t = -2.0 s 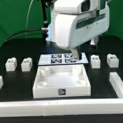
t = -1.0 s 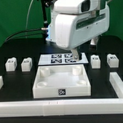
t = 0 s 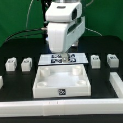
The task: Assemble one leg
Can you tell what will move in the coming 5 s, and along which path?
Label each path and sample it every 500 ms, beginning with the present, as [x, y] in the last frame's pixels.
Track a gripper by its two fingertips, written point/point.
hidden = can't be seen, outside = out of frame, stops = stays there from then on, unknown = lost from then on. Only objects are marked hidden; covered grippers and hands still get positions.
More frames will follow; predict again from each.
white square tabletop: [62, 80] [62, 80] [62, 80] [62, 80] [62, 80] [61, 80] [58, 77] [61, 78] [74, 82] [86, 86] [87, 87]
gripper: [66, 62]/[74, 52] [64, 64]/[65, 54] [63, 65]/[63, 55] [64, 68]/[63, 58] [66, 71]/[65, 61] [67, 71]/[66, 64] [66, 68]/[65, 66] [68, 68]/[68, 66] [80, 72]/[79, 70] [92, 75]/[91, 73] [93, 77]/[91, 72]

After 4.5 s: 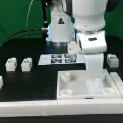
gripper: [92, 75]/[91, 73] [93, 77]/[91, 72] [94, 80]/[92, 70] [94, 78]/[92, 67] [91, 71]/[91, 60] [89, 65]/[93, 56] [88, 62]/[104, 57] [93, 59]/[115, 57] [95, 59]/[117, 57] [97, 60]/[120, 57] [102, 59]/[122, 57]

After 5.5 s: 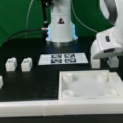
white table leg with tags: [113, 61] [113, 61] [113, 61] [114, 60] [114, 60] [109, 44] [111, 45] [109, 44] [104, 45] [105, 50] [107, 57]
gripper: [106, 61]/[122, 59] [106, 63]/[122, 62] [107, 64]/[122, 62] [109, 64]/[120, 63] [110, 63]/[118, 62] [106, 47]/[115, 46] [107, 47]/[117, 46] [105, 45]/[116, 43] [98, 43]/[111, 40] [98, 47]/[112, 44] [101, 54]/[114, 51]

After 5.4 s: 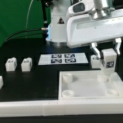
white square tabletop: [88, 88] [88, 88] [88, 88] [88, 88] [87, 87] [86, 87] stops
white table leg with tags: [108, 63] [111, 63] [112, 66] [118, 72] [112, 75] [111, 77] [110, 78] [108, 77] stops
gripper: [102, 59]/[116, 56] [105, 59]/[118, 56] [106, 62]/[119, 58] [112, 67]/[122, 63] [105, 71]/[119, 67] [104, 74]/[118, 70] [103, 75]/[118, 70] [100, 76]/[122, 70] [98, 77]/[122, 71] [95, 79]/[122, 73] [95, 78]/[122, 72]

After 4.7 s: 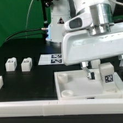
white square tabletop: [85, 87] [85, 87] [85, 87] [86, 86] [87, 85] [88, 86] [88, 87] stops
white table leg with tags: [107, 77] [107, 77] [108, 77] [108, 77] [109, 77] [110, 78] [112, 79] stops
gripper: [94, 79]/[122, 73] [96, 78]/[122, 71] [100, 77]/[120, 71] [103, 76]/[116, 72] [102, 75]/[116, 74] [101, 73]/[114, 77] [102, 72]/[114, 78] [98, 73]/[120, 78] [95, 75]/[122, 76] [97, 78]/[122, 72] [101, 79]/[122, 71]

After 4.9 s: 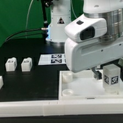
gripper: [100, 79]/[122, 70] [104, 78]/[118, 73] [103, 76]/[119, 75] [104, 74]/[119, 79] [106, 72]/[118, 82] [105, 71]/[121, 83] [100, 75]/[122, 81] [100, 78]/[122, 78] [99, 81]/[122, 75] [100, 80]/[120, 77] [102, 78]/[118, 80]

